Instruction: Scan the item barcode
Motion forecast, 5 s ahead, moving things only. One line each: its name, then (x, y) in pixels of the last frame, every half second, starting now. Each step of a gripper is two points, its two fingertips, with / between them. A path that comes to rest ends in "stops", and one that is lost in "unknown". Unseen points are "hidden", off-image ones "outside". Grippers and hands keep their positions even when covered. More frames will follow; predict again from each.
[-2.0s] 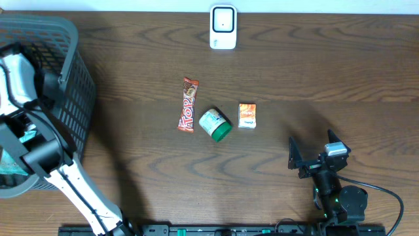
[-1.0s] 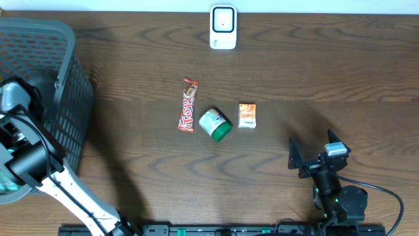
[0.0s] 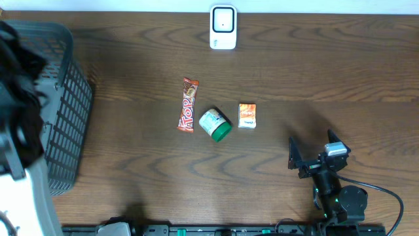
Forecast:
light teal wipes packet: hidden (174, 38) (255, 76) (267, 94) (263, 95) (257, 90) (251, 82) (240, 61) (230, 40) (219, 22) (222, 22)
robot's left gripper: (11, 56)/(13, 54) (194, 50)/(196, 50) (258, 83)/(259, 83) (258, 98)/(258, 97) (258, 98)/(258, 98) (257, 95)/(257, 95) (243, 85)/(243, 84) (241, 79)/(241, 78) (219, 54)/(220, 53) (221, 40)/(223, 41) (227, 38)/(228, 39)
robot's right gripper: (291, 137)/(326, 130) (291, 137)/(326, 130) (291, 137)/(326, 130) (291, 137)/(326, 130) (291, 137)/(326, 130) (288, 138)/(320, 132) (281, 138)/(309, 136) (280, 146)/(308, 144) (281, 146)/(309, 144) (282, 147)/(311, 146) (287, 149)/(316, 150)

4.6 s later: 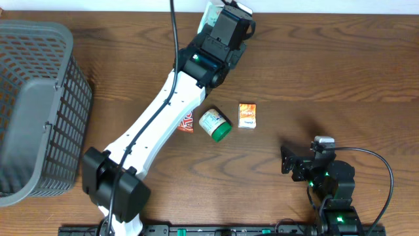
light teal wipes packet: (217, 20) (224, 22) (231, 25) (237, 23) (242, 19) (246, 20) (240, 40) (241, 53) (249, 61) (256, 63) (250, 60)
robot's left gripper: (221, 35)/(223, 35) (229, 33)/(230, 34) (233, 36)/(233, 37) (223, 31)/(223, 32) (235, 42)/(236, 42) (243, 35)/(244, 36) (236, 44)/(237, 44) (237, 54)/(238, 53) (246, 59)/(247, 58) (253, 62)/(253, 61) (247, 59)/(248, 58)
robot's right gripper: (283, 147)/(312, 146) (287, 149)/(317, 150) (288, 151)/(317, 153) (287, 153)/(316, 156) (287, 150)/(316, 153) (267, 147)/(286, 146) (262, 160)/(267, 139) (271, 131)/(292, 127) (254, 113)/(287, 101) (244, 102)/(277, 89) (248, 91)/(277, 80)

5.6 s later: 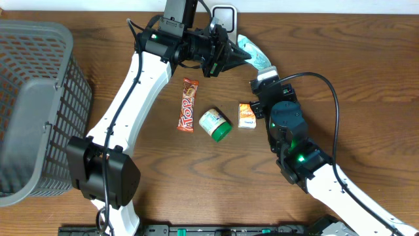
light teal wipes packet: (255, 54) (269, 83) (281, 127) (281, 127) (284, 129) (287, 130) (328, 130) (403, 142) (410, 152) hidden hidden
robot's left gripper: (249, 59)/(249, 58) (245, 67)/(254, 51) (239, 71)/(257, 45) (199, 70)/(228, 59) (187, 66)/(219, 61) (179, 69)/(211, 65) (166, 52)/(203, 52) (175, 55)/(215, 58) (157, 51)/(199, 52) (133, 60)/(178, 58) (130, 67)/(174, 65)
robot's right gripper: (266, 73)/(266, 73) (288, 83)/(288, 83) (294, 98)/(310, 97) (271, 107)/(301, 114) (268, 121)/(296, 129) (276, 125)/(288, 128) (337, 118)/(345, 123) (414, 132)/outside (406, 120)/outside (318, 73)/(318, 73) (258, 89)/(259, 90)

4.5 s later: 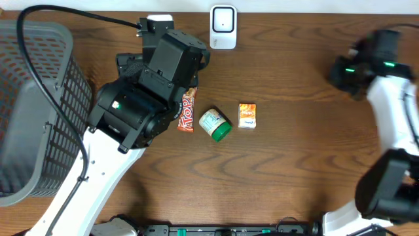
small orange packet: (247, 115) (249, 119) (252, 122) (253, 125) (253, 125) (255, 125) (261, 129) (266, 133) (268, 133) stops
robot's left gripper: (133, 60)/(178, 58) (130, 67)/(174, 65) (130, 68)/(174, 64) (129, 70)/(173, 66) (129, 71)/(173, 65) (129, 72)/(173, 65) (128, 73)/(172, 66) (130, 74)/(173, 68) (130, 74)/(174, 68) (129, 66)/(174, 59) (117, 67)/(164, 60)
robot's right gripper: (318, 73)/(318, 73) (258, 89)/(259, 90) (236, 103)/(236, 103) (270, 108)/(270, 108) (258, 89)/(258, 89) (240, 104)/(240, 104) (243, 113)/(243, 113) (261, 122)/(261, 122) (269, 101)/(290, 107) (260, 110)/(292, 112) (253, 133)/(282, 133)

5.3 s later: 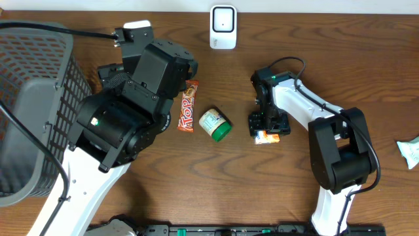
small orange packet: (267, 135) (266, 132) (266, 131) (260, 133) (259, 141) (258, 149) (256, 154) (254, 140) (252, 96) (256, 45) hidden
robot's right gripper: (255, 136)/(276, 136) (250, 132)/(279, 130) (255, 130)/(274, 128) (249, 133)/(267, 132) (248, 140)/(265, 142) (249, 146)/(264, 150) (245, 151)/(258, 157) (246, 140)/(257, 143) (243, 90)/(254, 93) (247, 15)/(260, 14) outside

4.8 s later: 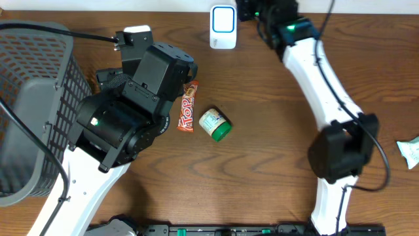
small orange packet: hidden (228, 7) (223, 12) (223, 17) hidden (400, 68) (394, 102) (393, 108) hidden (393, 108) (393, 108)
robot's right gripper: outside outside (216, 13)/(228, 10) (219, 18)/(230, 15) (305, 14)/(321, 13) (401, 59)/(415, 67) (387, 99)/(409, 112) outside (322, 32)/(347, 50) (243, 97)/(270, 98) (216, 125)/(237, 110)

